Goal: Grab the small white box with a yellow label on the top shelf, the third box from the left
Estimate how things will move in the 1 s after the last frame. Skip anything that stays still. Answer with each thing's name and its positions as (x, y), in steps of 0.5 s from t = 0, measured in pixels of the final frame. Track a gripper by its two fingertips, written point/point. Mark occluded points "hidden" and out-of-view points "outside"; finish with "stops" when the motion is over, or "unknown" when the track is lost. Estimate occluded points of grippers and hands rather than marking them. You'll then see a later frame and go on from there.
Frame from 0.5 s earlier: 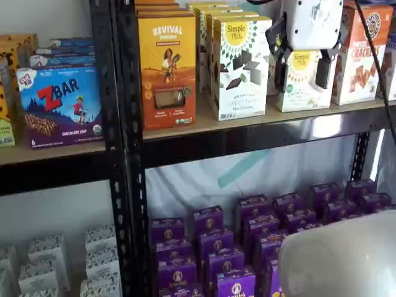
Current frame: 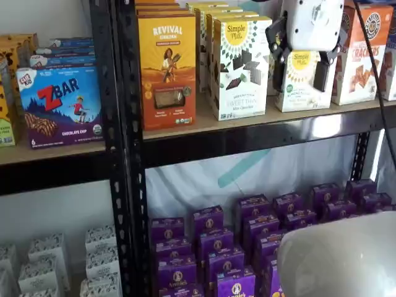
white gripper with black fingers: (278, 91)/(320, 90) (287, 95)/(327, 87) (292, 93)/(329, 84)

